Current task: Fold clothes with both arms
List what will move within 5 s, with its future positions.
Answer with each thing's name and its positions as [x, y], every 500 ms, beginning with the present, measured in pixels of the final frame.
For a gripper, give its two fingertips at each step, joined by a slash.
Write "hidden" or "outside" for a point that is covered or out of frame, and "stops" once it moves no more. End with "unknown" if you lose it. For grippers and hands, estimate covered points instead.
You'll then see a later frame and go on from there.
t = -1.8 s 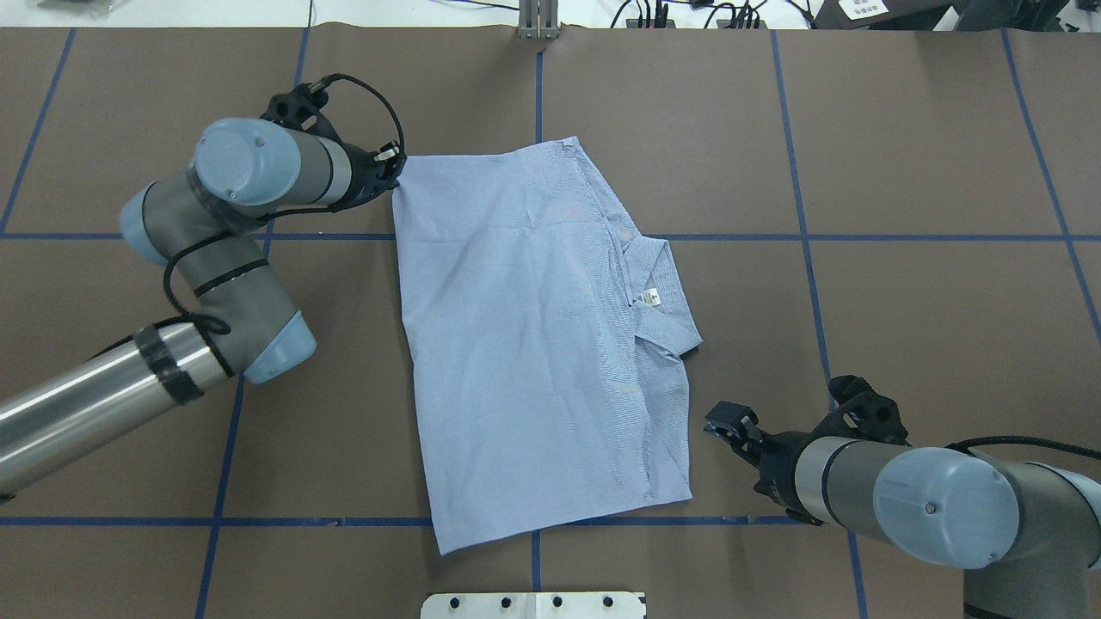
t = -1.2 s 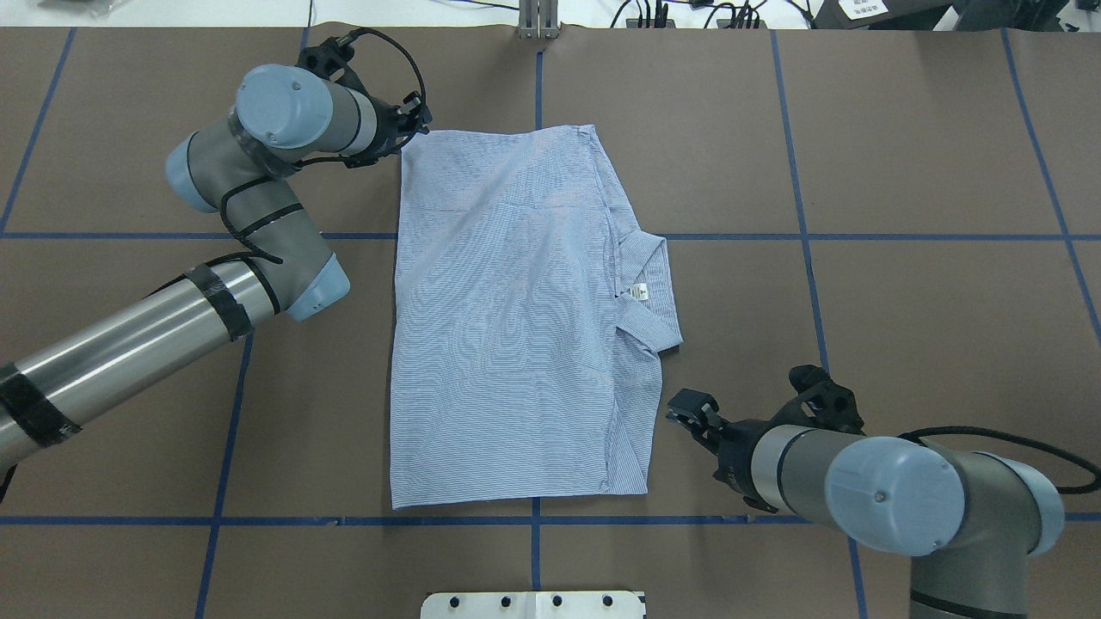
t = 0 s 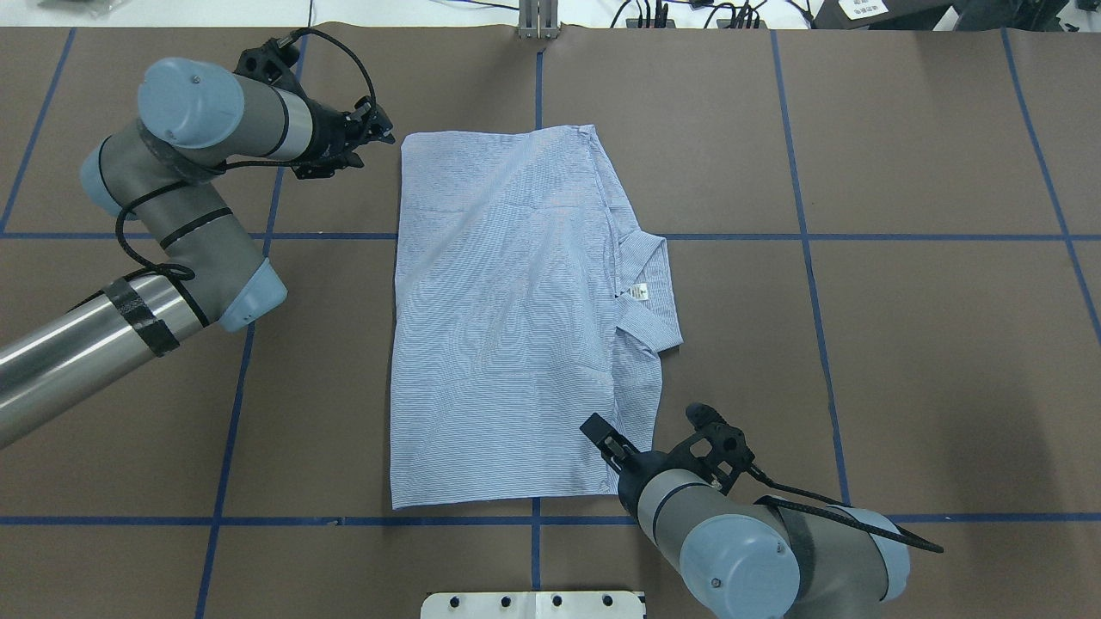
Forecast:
robot's left gripper: [361, 161]/[390, 139] [361, 161]/[390, 139] [361, 161]/[390, 139] [361, 161]/[389, 138] [360, 160]/[389, 138] [360, 161]/[389, 139] [360, 164]/[389, 142] [366, 200]/[393, 174] [366, 207]/[394, 181] stops
robot's right gripper: [593, 427]/[636, 473] [603, 439]/[647, 486] [604, 450]/[644, 500] [606, 452]/[642, 498] [617, 463]/[630, 481] [616, 464]/[617, 465] [616, 457]/[617, 458] [622, 473]/[623, 475] [619, 488]/[620, 491] [611, 479]/[618, 493] [601, 477]/[614, 505]

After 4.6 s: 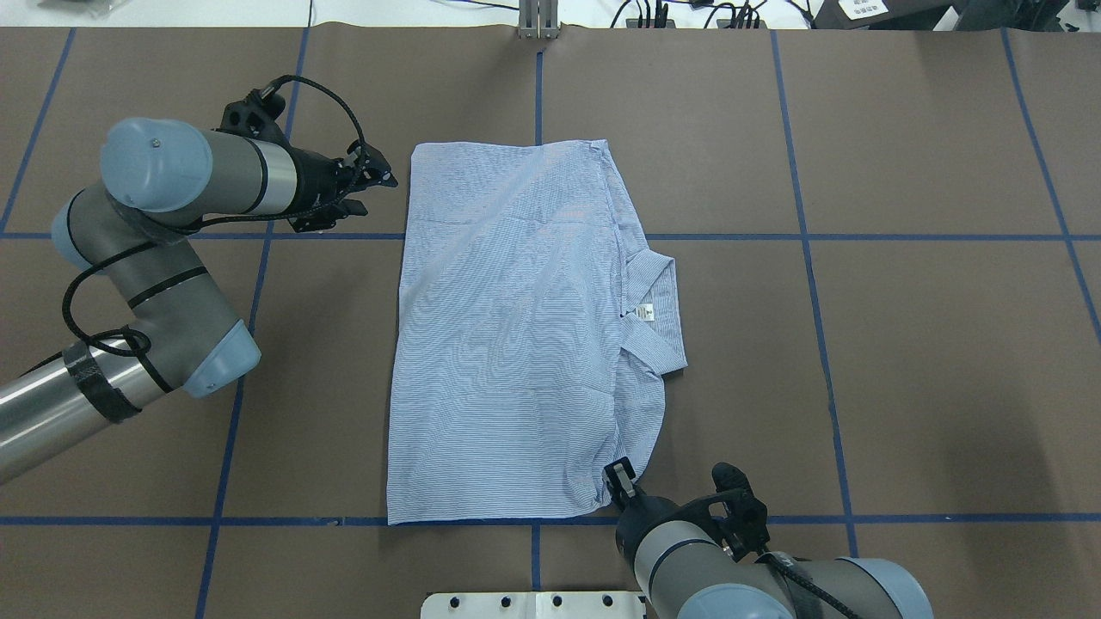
robot's left gripper: [365, 207]/[392, 181] [364, 209]/[392, 183] [364, 210]/[392, 184] [364, 211]/[392, 185] [392, 258]/[420, 230] [412, 387]/[441, 357] [386, 474]/[417, 444] [395, 521]/[423, 493] [413, 516]/[420, 508] [429, 510]/[430, 510] [421, 469]/[422, 468]
robot's right gripper: [610, 478]/[618, 494] [599, 478]/[611, 506] [598, 482]/[610, 510] [597, 489]/[599, 494] [601, 482]/[601, 484] [609, 483]/[609, 484] [613, 484]/[614, 485] [613, 485]/[613, 486] [612, 489]/[613, 490] [633, 496]/[634, 497] [652, 444]/[653, 446]

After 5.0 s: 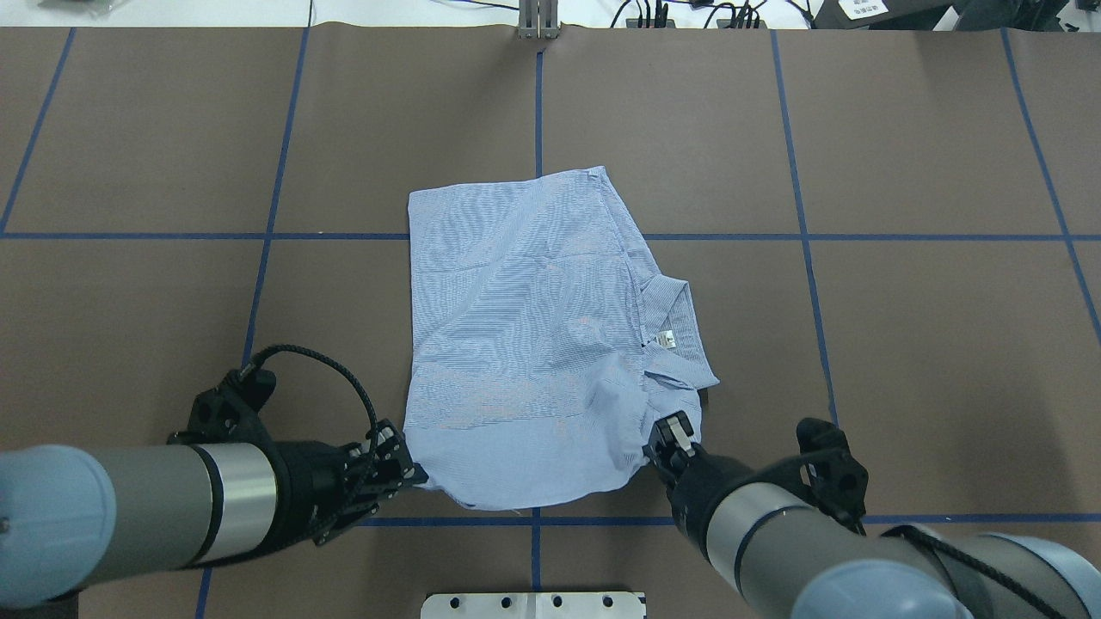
light blue striped shirt: [542, 342] [539, 310] [537, 291] [532, 278] [529, 250] [525, 238] [520, 229] stops
robot's left gripper: [422, 472]/[423, 471] [427, 349]/[428, 348] [419, 270]/[420, 269] [431, 217]/[431, 216] [423, 187]/[424, 186] [415, 182]/[415, 181] [378, 160]/[390, 145] [343, 140]/[368, 114] [245, 164]/[281, 154] [63, 149]/[103, 159] outside
robot's right gripper: [653, 447]/[653, 449] [646, 322]/[646, 324] [613, 237]/[614, 238] [586, 184]/[586, 185] [581, 149]/[581, 150] [570, 142]/[571, 145] [575, 85]/[588, 133] [600, 61]/[628, 116] [736, 74]/[784, 111] [908, 98]/[968, 107] [1054, 143]/outside

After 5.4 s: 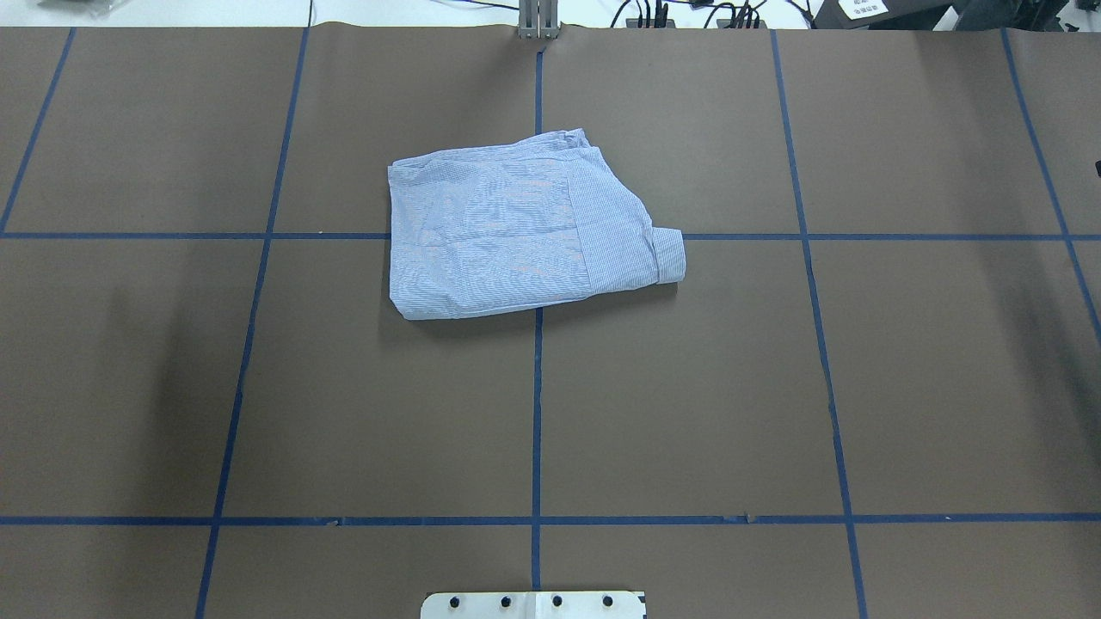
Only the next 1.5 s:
robot's right gripper: [1099, 174]/outside outside outside outside

